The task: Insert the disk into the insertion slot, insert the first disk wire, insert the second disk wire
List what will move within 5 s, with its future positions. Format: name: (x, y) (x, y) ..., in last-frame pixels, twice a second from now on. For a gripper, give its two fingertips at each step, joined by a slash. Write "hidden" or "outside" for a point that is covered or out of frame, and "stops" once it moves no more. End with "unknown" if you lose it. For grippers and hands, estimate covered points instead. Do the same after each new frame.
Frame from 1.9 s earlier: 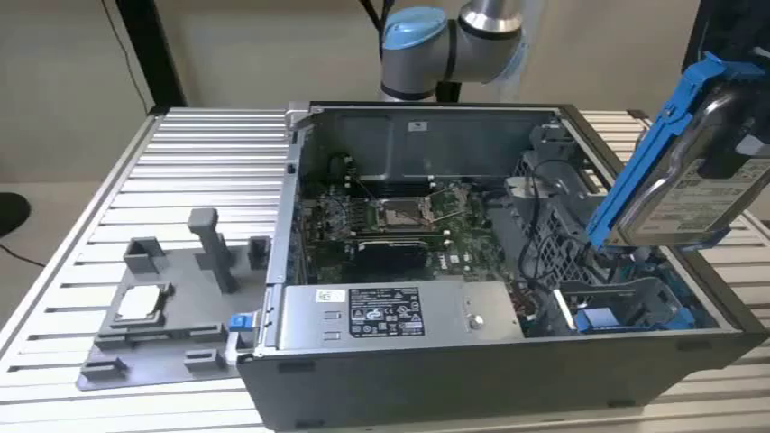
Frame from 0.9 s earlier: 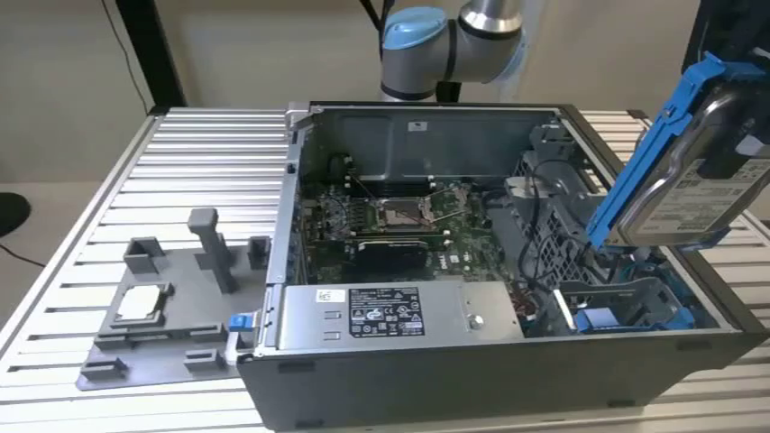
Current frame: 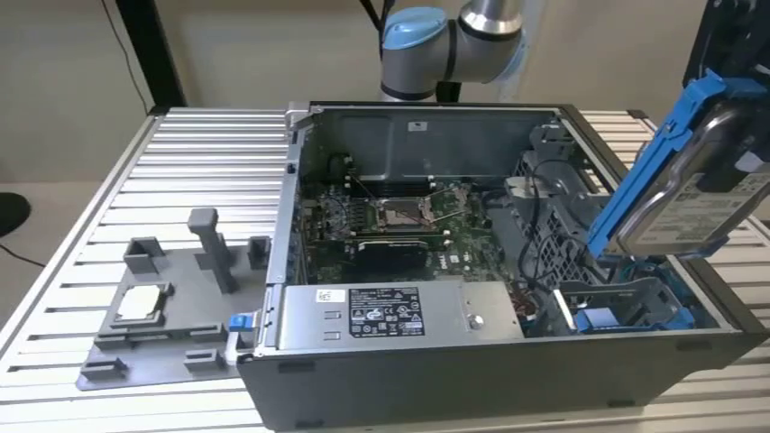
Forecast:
hard disk in blue caddy: (706, 172) (702, 178) (698, 183) (693, 190) (687, 198) (678, 209) (673, 218) (669, 224) (667, 228) (665, 232) (663, 235)
gripper: (695, 173)/(695, 173) (688, 183)/(688, 183) (683, 189)/(683, 189) (679, 194)/(679, 194) (673, 202)/(673, 202) (666, 212)/(666, 212) (660, 220)/(660, 220) (657, 227)/(657, 227) (654, 235)/(654, 235) (654, 240)/(654, 240) (653, 242)/(653, 242)

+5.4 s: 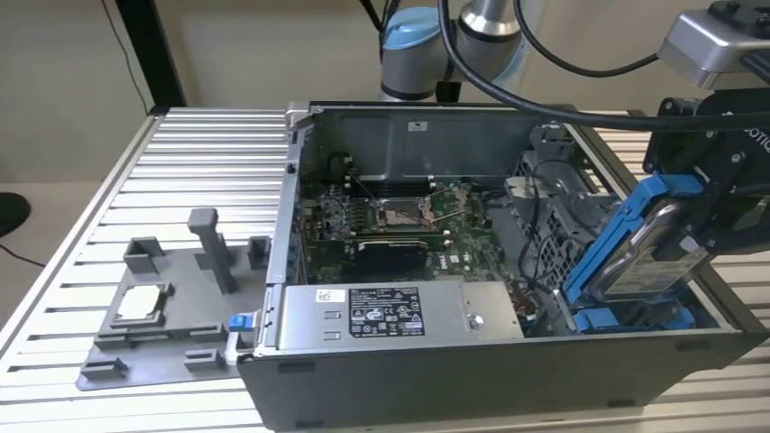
hard disk in blue caddy: (662, 238) (661, 240) (660, 242) (658, 244) (656, 248) (653, 255) (633, 279) (608, 308) stops
gripper: (653, 242)/(653, 242) (653, 242)/(653, 242) (651, 245)/(651, 245) (648, 248)/(648, 248) (643, 254)/(643, 254) (640, 258)/(640, 258) (623, 212)/(679, 293) (623, 212)/(679, 293) (623, 212)/(679, 292) (623, 209)/(678, 289) (624, 202)/(676, 281)

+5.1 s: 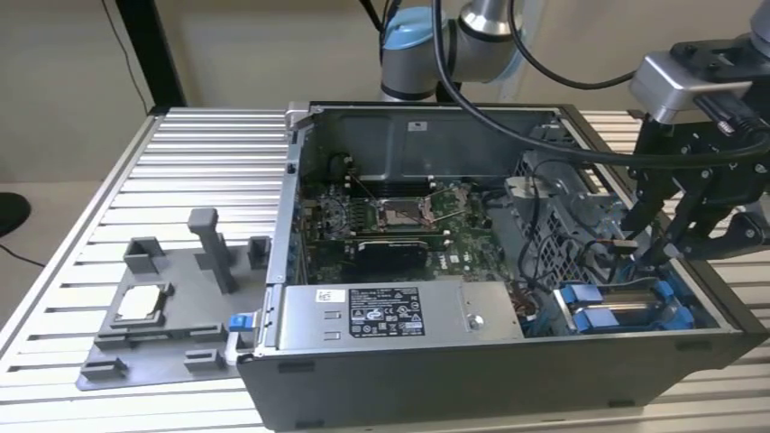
gripper: (623, 201)/(676, 279) (624, 196)/(675, 271) (627, 192)/(678, 266) (626, 196)/(674, 269) (624, 202)/(666, 275) (614, 200)/(653, 271) (612, 204)/(649, 275) (611, 205)/(648, 276) (611, 206)/(647, 275) (621, 246)/(621, 246) (621, 246)/(621, 246)

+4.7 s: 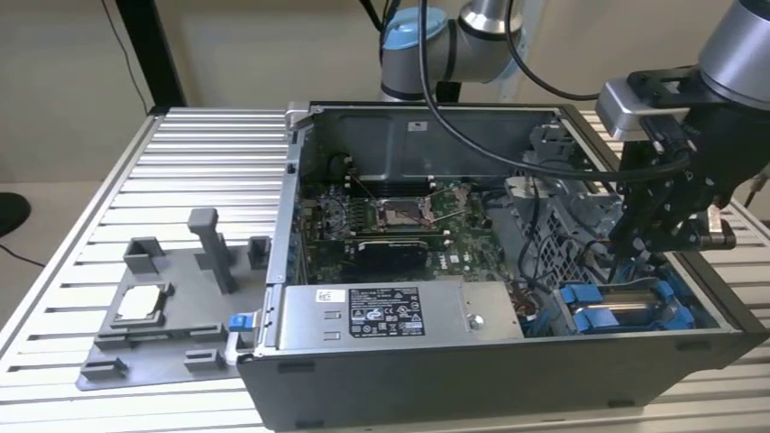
disk wire with black connector: (609, 250) (609, 250) (609, 250) (609, 252) (610, 254) (611, 258) (614, 260) (616, 262) stops
gripper: (621, 246)/(621, 246) (621, 246)/(621, 246) (621, 246)/(621, 246) (619, 247)/(619, 247) (625, 252)/(625, 252) (627, 259)/(627, 259) (631, 265)/(631, 265) (639, 269)/(639, 269) (643, 274)/(643, 274) stops

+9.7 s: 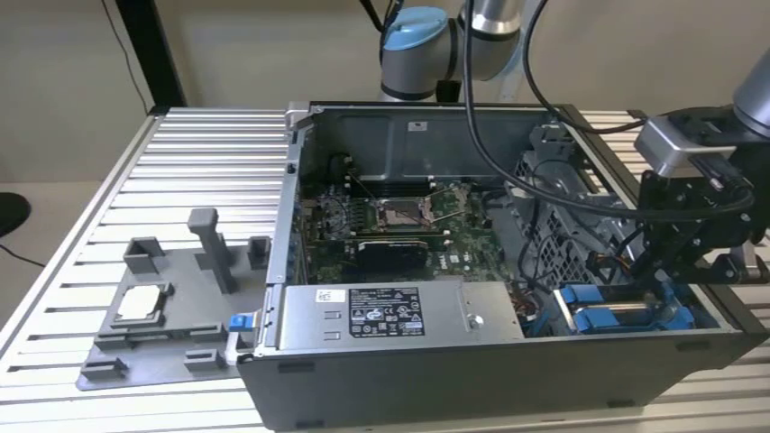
gripper: (641, 281)/(641, 281) (641, 280)/(641, 280) (640, 280)/(640, 280) (640, 281)/(640, 281) (639, 282)/(639, 282) (637, 284)/(637, 284) (635, 287)/(635, 287) (634, 287)/(634, 287) (633, 286)/(635, 288) (626, 237)/(676, 309) (632, 229)/(684, 300)

